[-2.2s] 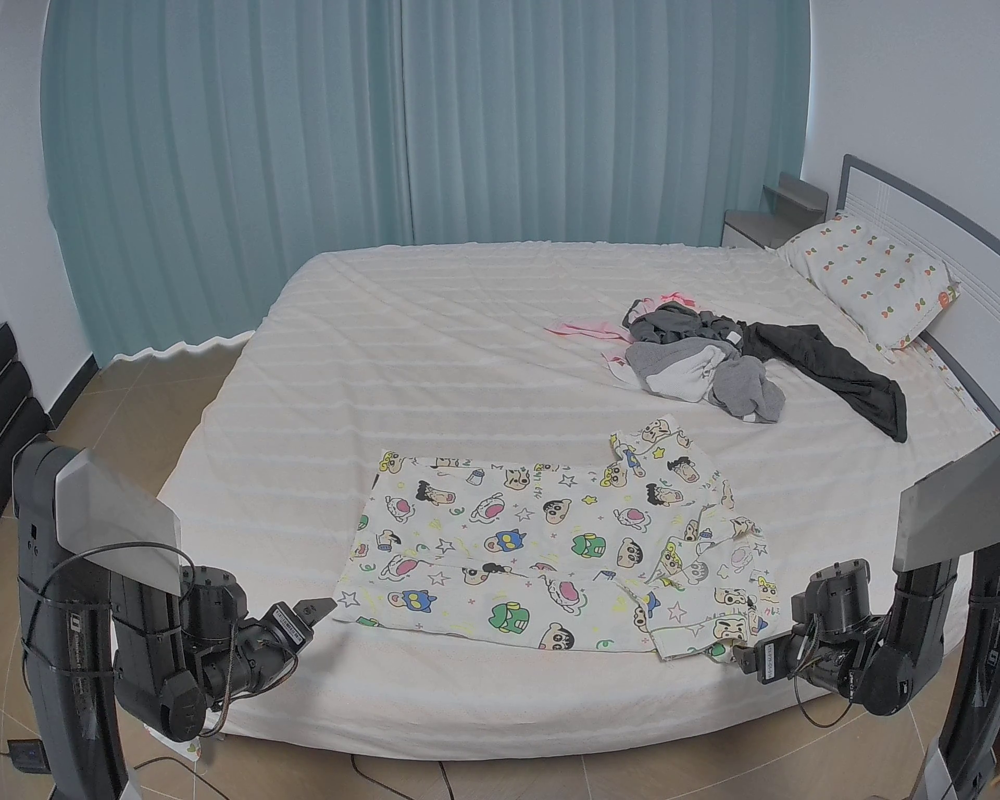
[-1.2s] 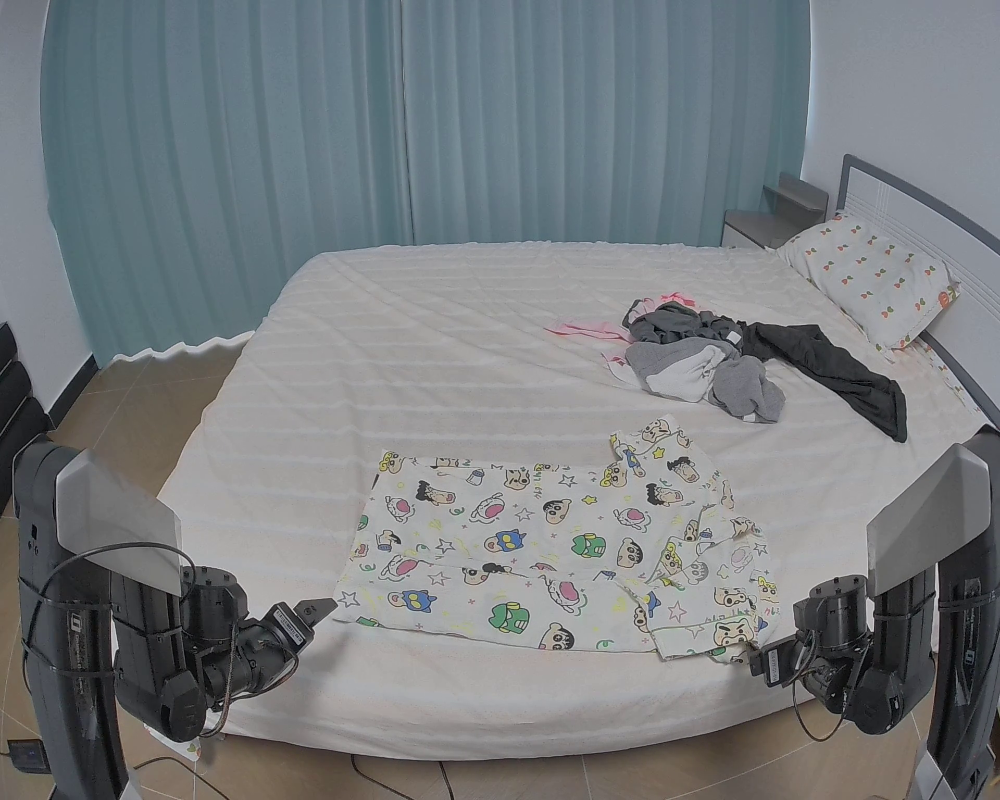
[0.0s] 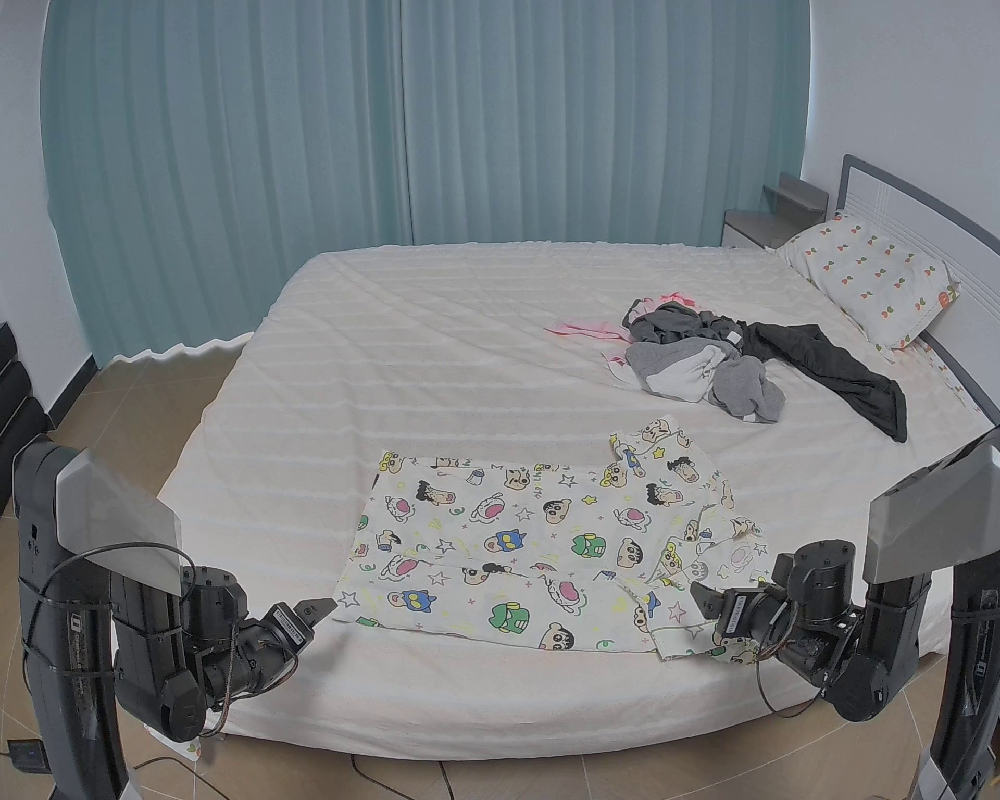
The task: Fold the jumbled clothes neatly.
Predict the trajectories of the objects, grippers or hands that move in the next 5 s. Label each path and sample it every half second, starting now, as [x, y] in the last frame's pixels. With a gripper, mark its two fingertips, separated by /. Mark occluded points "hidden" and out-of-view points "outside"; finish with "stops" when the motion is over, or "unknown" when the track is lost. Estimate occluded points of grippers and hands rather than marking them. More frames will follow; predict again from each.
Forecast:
white cartoon-print shirt: [566, 550] [566, 550] [566, 550] [566, 550] [567, 550] [563, 576] [560, 607] stops
robot's left gripper: [292, 648]/[333, 606] [293, 648]/[333, 606] [293, 649]/[333, 606] [291, 647]/[331, 604] [287, 635]/[325, 588] [297, 636]/[338, 590] [302, 631]/[348, 592] [324, 612]/[382, 622] [328, 616]/[382, 632] [334, 618]/[388, 634] [338, 614]/[393, 631]
robot's right gripper: [687, 586]/[750, 589] [671, 606]/[730, 611] [676, 631]/[734, 635] [672, 606]/[731, 609] [669, 600]/[729, 601] [669, 601]/[729, 602] [668, 603]/[728, 604] [667, 606]/[727, 607] [664, 615]/[724, 615] stops

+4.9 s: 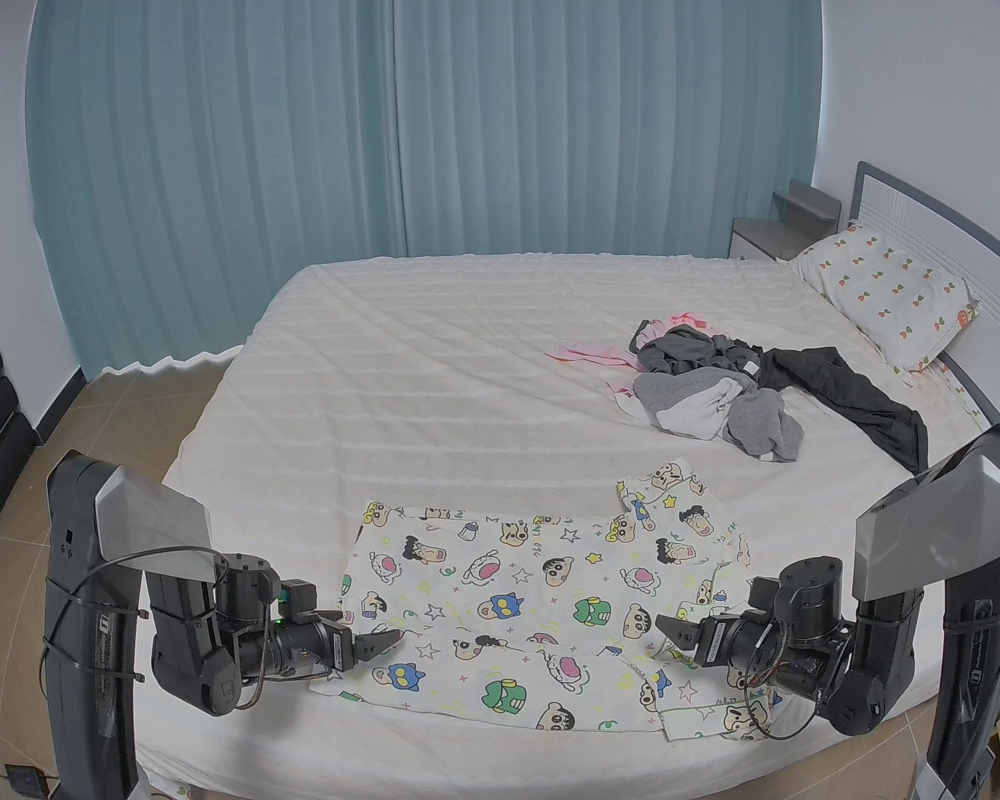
robot's left gripper: [340, 615]/[394, 632] [335, 616]/[390, 633] [353, 622]/[362, 624] [344, 620]/[346, 620] [342, 623]/[344, 624] [330, 614]/[366, 623] [334, 612]/[389, 628] [341, 606]/[397, 622] [342, 617]/[398, 632] [366, 626]/[369, 626] [355, 629]/[358, 630]

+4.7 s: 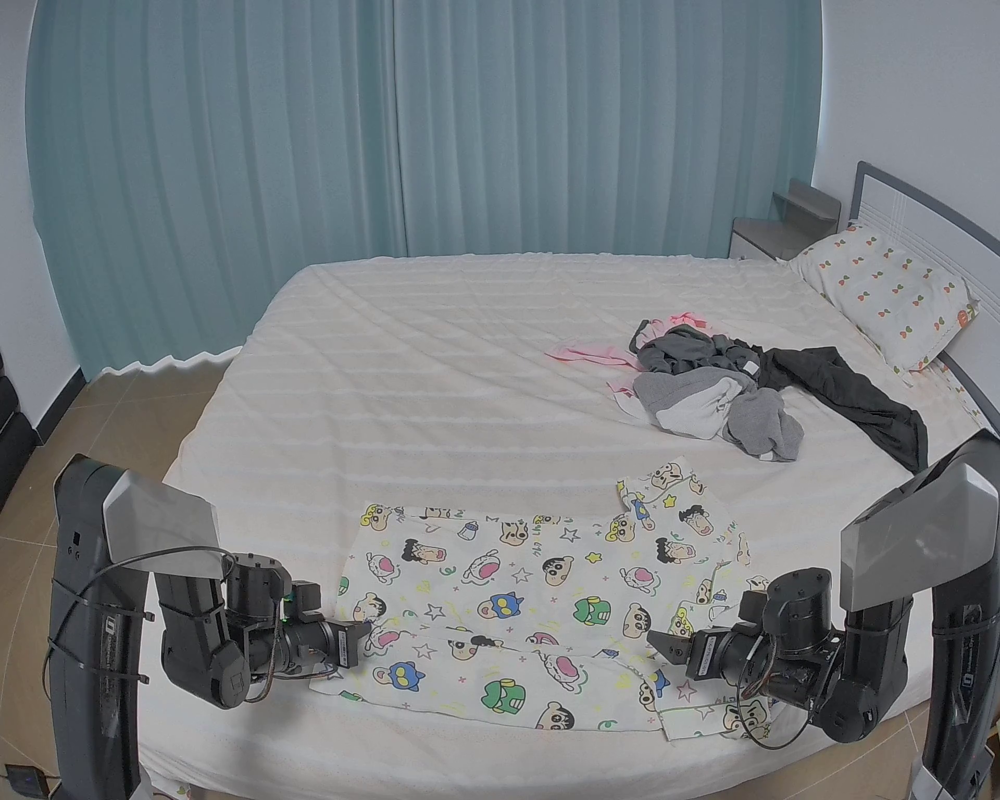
white cartoon-print shirt: [559, 612] [558, 613] [556, 614] [556, 614] [556, 614] [558, 632] [561, 662] [562, 673] stops
robot's left gripper: [362, 626]/[365, 626] [351, 635]/[353, 636] [347, 637]/[350, 638] [341, 613]/[360, 615] [314, 602]/[375, 586] [319, 602]/[370, 566] [324, 606]/[375, 574] [321, 535]/[382, 526] [334, 557]/[391, 557] [350, 573]/[406, 573] [385, 570]/[387, 570]
robot's right gripper: [652, 632]/[714, 630] [652, 635]/[713, 632] [652, 635]/[713, 633] [652, 636]/[713, 633] [660, 621]/[720, 620] [670, 609]/[730, 611] [702, 576]/[757, 586] [704, 577]/[758, 588] [699, 588]/[753, 597] [699, 588]/[753, 597] [706, 580]/[760, 590]

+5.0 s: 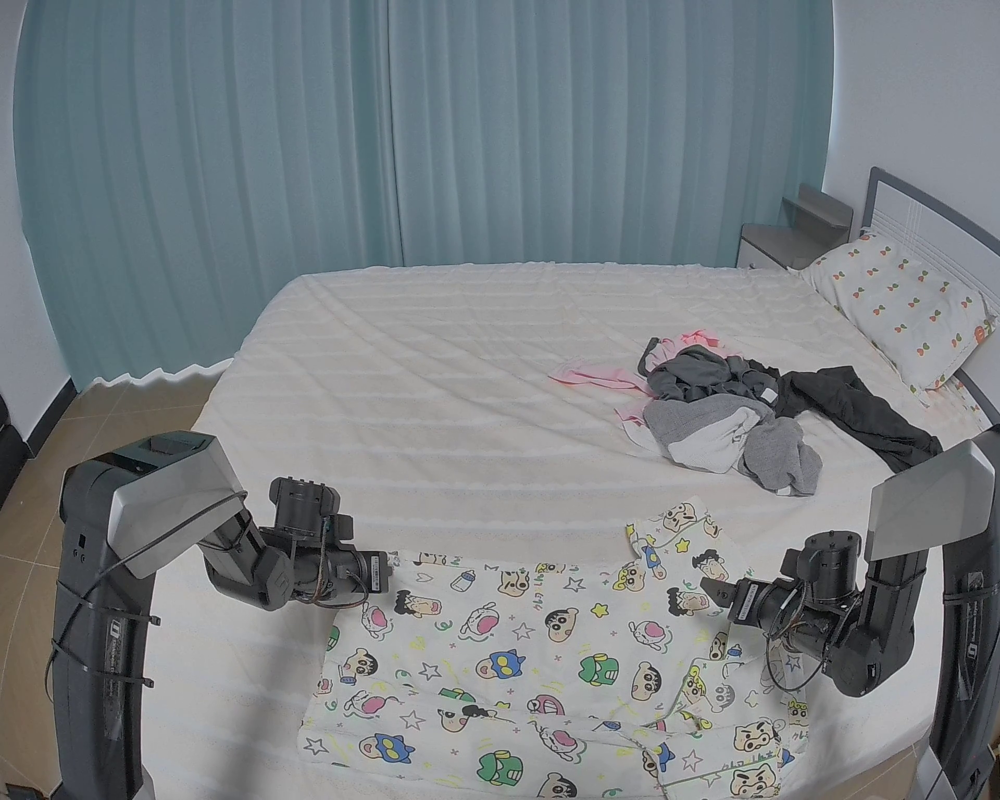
white cartoon-print shirt: [562, 673] [559, 667] [559, 667] [559, 667] [558, 666] [558, 657] [557, 659] [556, 669] [557, 682] [558, 695] [559, 708]
robot's left gripper: [385, 570]/[387, 570] [372, 544]/[374, 544] [372, 541]/[375, 541] [370, 544]/[373, 543] [370, 536]/[373, 536] [368, 530]/[371, 530] [361, 537]/[364, 537] [353, 551]/[356, 551] [344, 584]/[347, 585] [332, 640]/[335, 641] [333, 681]/[336, 682]
robot's right gripper: [706, 580]/[760, 590] [712, 547]/[764, 563] [694, 543]/[744, 557] [688, 556]/[700, 560] [701, 535]/[703, 536] [711, 533]/[713, 533] [716, 540]/[718, 541] [728, 562]/[729, 562] [738, 600]/[740, 600] [739, 665]/[740, 664] [737, 692]/[738, 691]

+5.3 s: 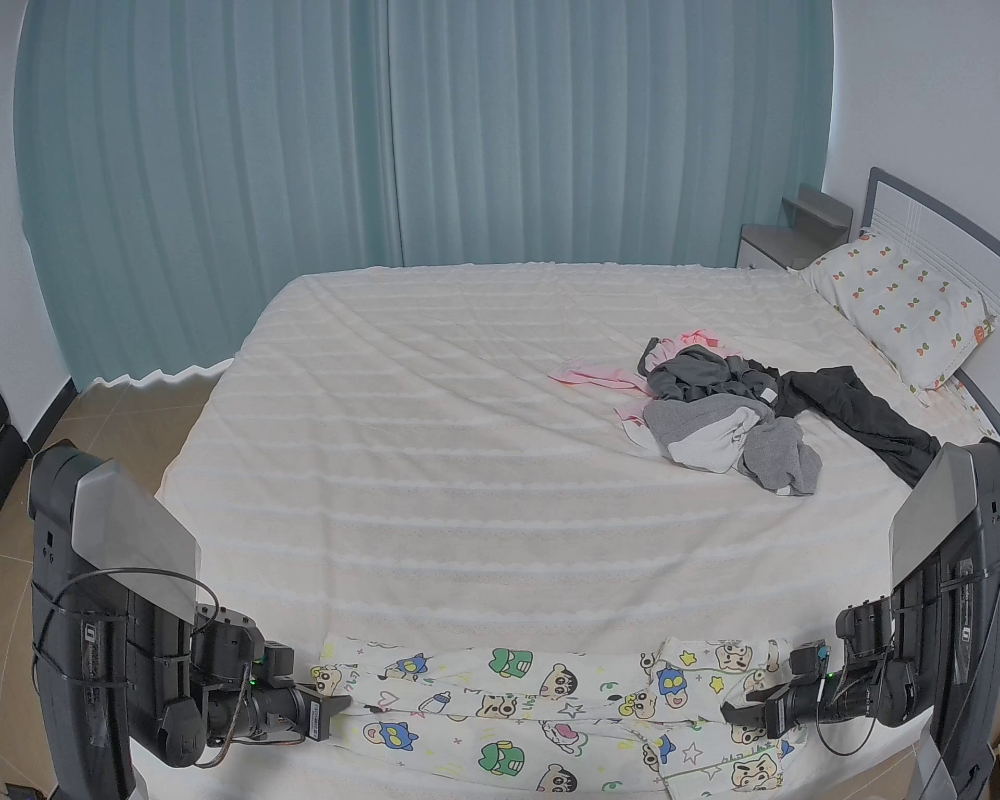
robot's left gripper: [317, 691]/[351, 704] [280, 680]/[341, 683] [257, 639]/[290, 592] [261, 627]/[283, 569] [285, 613]/[335, 571] [309, 551]/[385, 539] [339, 552]/[423, 555] [351, 553]/[439, 563] stops
robot's right gripper: [721, 717]/[753, 697] [751, 684]/[795, 665] [789, 634]/[827, 632] [779, 596]/[811, 605] [743, 589]/[780, 604] [720, 615]/[761, 628] [685, 631]/[731, 643] [701, 661]/[754, 667] [715, 660]/[768, 665] [713, 639]/[767, 642] [712, 640]/[766, 642]

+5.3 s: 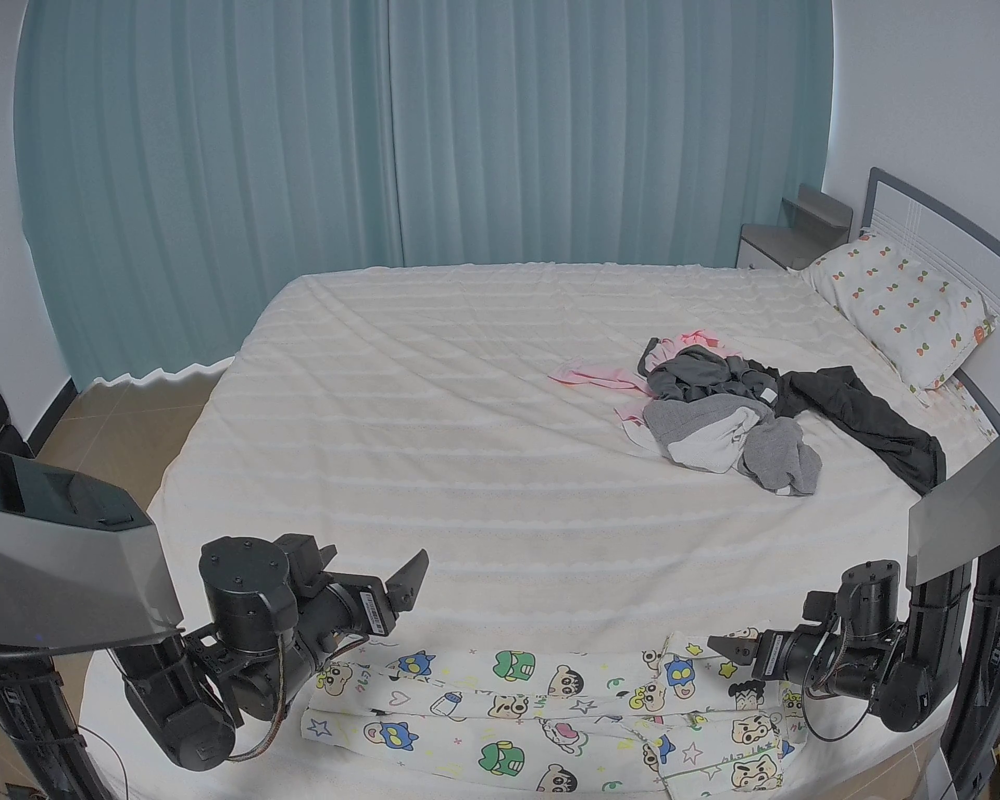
robot's left gripper: [330, 551]/[415, 553] [279, 528]/[359, 528] [296, 535]/[371, 533] [298, 603]/[354, 591] [301, 656]/[353, 647] [321, 666]/[374, 663] [339, 657]/[342, 656] [337, 631]/[340, 631] [340, 594]/[343, 594] [345, 567]/[347, 566] [340, 590]/[343, 590]
robot's right gripper: [712, 639]/[766, 642] [705, 643]/[760, 645] [702, 646]/[756, 649] [699, 652]/[754, 655] [695, 661]/[751, 663] [694, 663]/[750, 664] [693, 667]/[750, 668] [689, 686]/[745, 687] [687, 691]/[743, 692] stops

